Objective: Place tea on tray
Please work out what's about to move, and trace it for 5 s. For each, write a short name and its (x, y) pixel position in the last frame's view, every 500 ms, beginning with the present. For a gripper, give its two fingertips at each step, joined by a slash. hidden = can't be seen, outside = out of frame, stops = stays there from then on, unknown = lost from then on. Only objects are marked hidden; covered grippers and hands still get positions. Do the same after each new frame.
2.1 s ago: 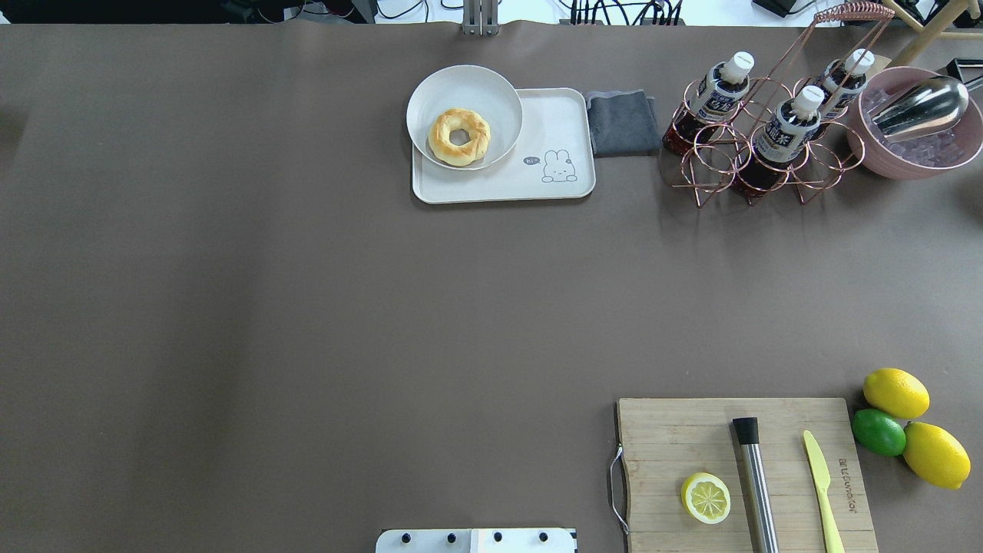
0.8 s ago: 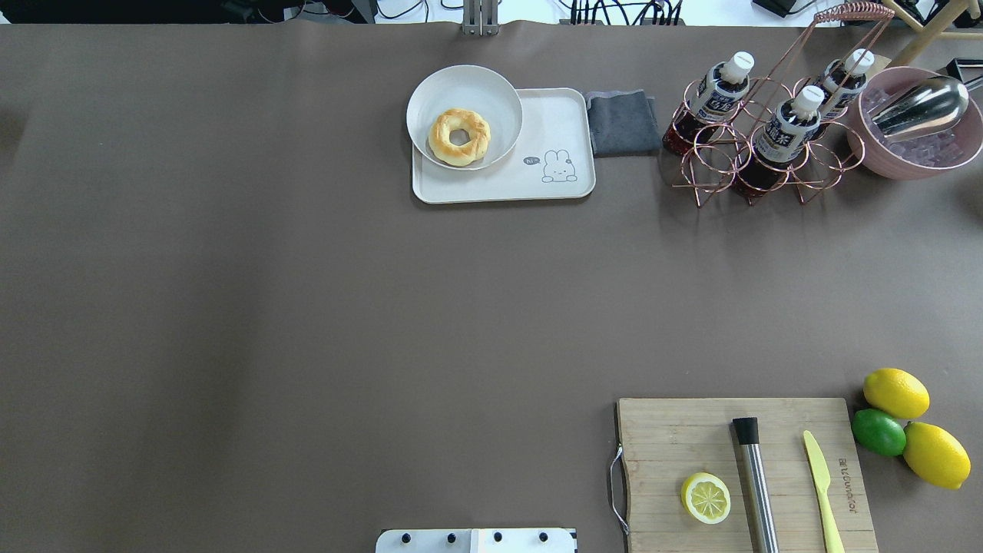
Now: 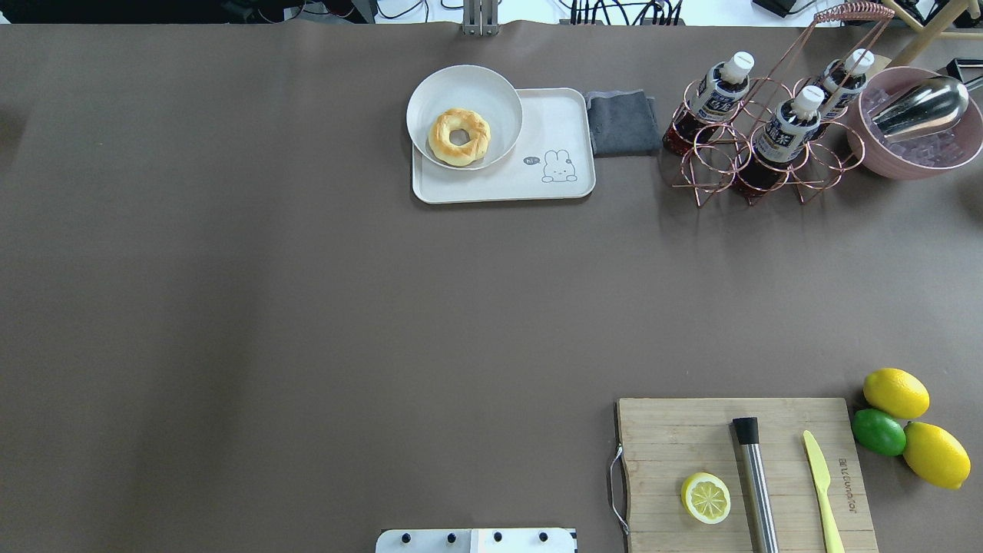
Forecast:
tea bottle with white cap: (779, 143) (779, 143) (779, 143) (779, 143) (779, 143) (779, 143) (779, 143) (779, 143) (779, 143) (787, 129) (805, 93)
robot's right gripper: outside outside (936, 171)/outside (829, 139)/(894, 131) (790, 120)/(842, 114) (776, 103)/(820, 98) (783, 102)/(824, 97) (782, 99)/(819, 95) (786, 97)/(810, 94) (799, 75)/(820, 73) (833, 31)/(856, 30)

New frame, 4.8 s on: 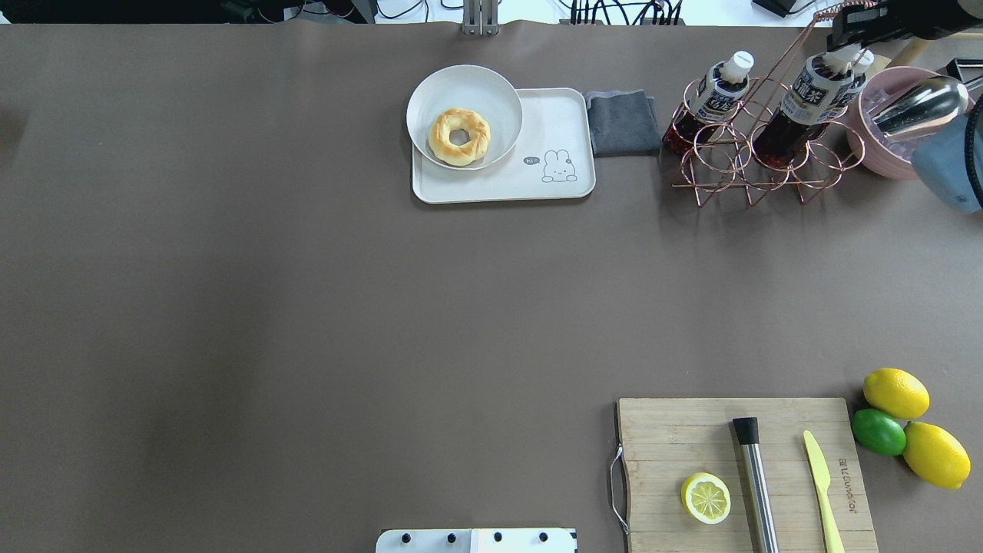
tea bottle with white cap: (803, 109) (809, 63) (758, 73) (612, 126) (563, 183) (513, 239) (479, 278) (475, 282) stops
robot's right gripper: (822, 48)/(844, 46) outside outside (625, 52)/(653, 56) (518, 135)/(545, 137) (470, 213)/(497, 214) (463, 236)/(489, 237) (455, 238)/(480, 239) (455, 237)/(482, 238) (438, 226)/(505, 229) (492, 185)/(564, 187)

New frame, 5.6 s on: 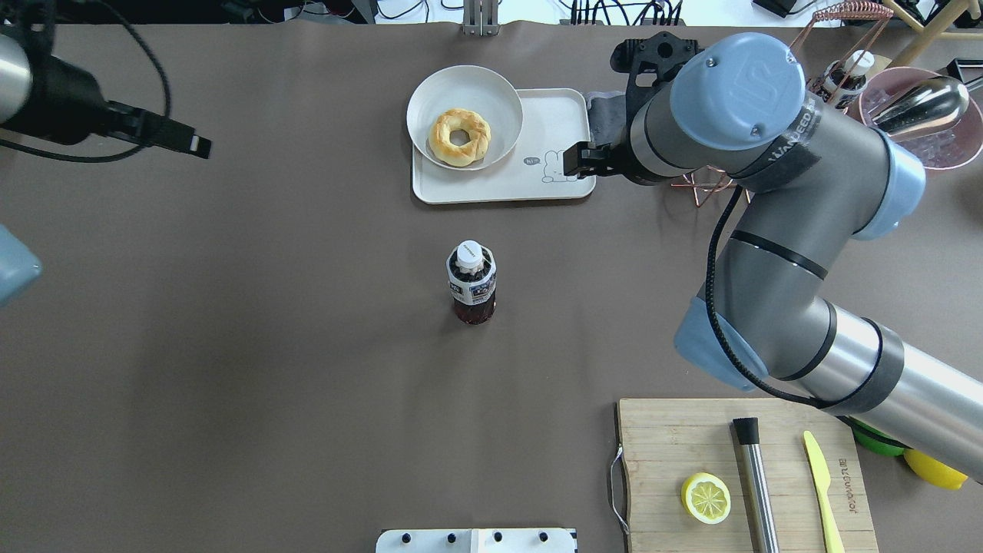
tea bottle with white cap: (473, 283) (473, 283) (473, 283) (473, 283) (473, 283) (473, 283) (473, 283) (473, 283) (473, 283) (490, 267) (519, 204)
robot's left gripper: (153, 136)/(208, 150) (321, 173)/(387, 183) (403, 233)/(474, 241) (427, 251)/(497, 256) (436, 258)/(504, 261) (440, 259)/(501, 261) (438, 251)/(499, 251) (441, 251)/(500, 251) (446, 251)/(499, 251) (468, 243)/(494, 242) (487, 165)/(514, 163)
robot's right gripper: (576, 174)/(641, 173) (639, 178)/(703, 176) (722, 190)/(783, 185) (742, 189)/(803, 183) (743, 188)/(804, 182) (742, 187)/(803, 181) (740, 185)/(801, 179) (739, 185)/(800, 179) (738, 184)/(800, 179) (743, 181)/(805, 176) (799, 174)/(860, 176)

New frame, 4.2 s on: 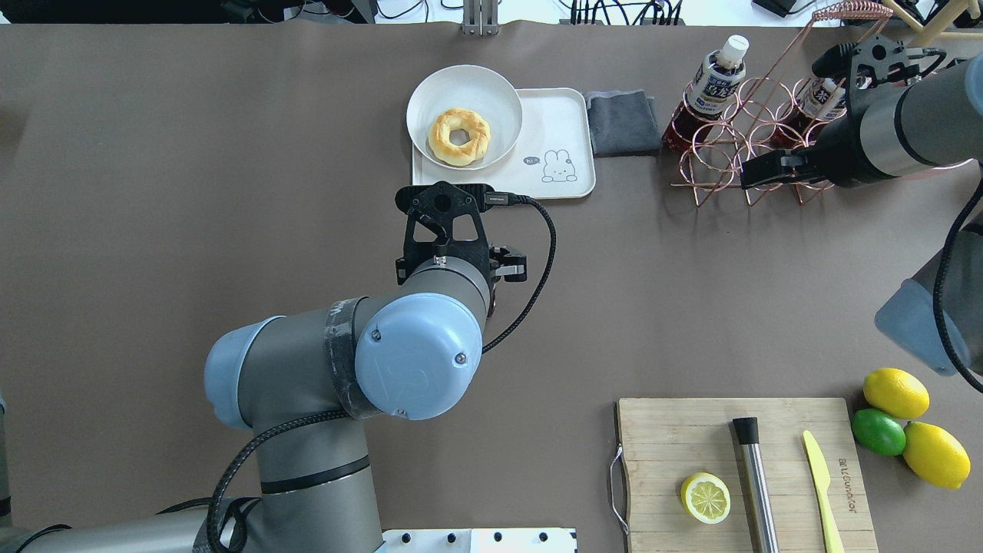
tea bottle with white cap: (473, 283) (497, 260) (529, 177) (556, 107) (568, 80) hidden hidden hidden hidden hidden hidden
robot's left gripper: (452, 251)/(496, 251) (473, 227)/(499, 226) (500, 133)/(528, 130) (551, 36)/(577, 33) (567, 20)/(592, 18) (563, 40)/(586, 39) (568, 68)/(590, 67) (567, 74)/(591, 75) (555, 41)/(618, 45) (430, 55)/(498, 63) (172, 94)/(237, 111)
robot's right gripper: (739, 184)/(800, 178) (751, 178)/(813, 174) (829, 178)/(889, 183) (956, 236)/outside outside outside outside outside outside outside outside

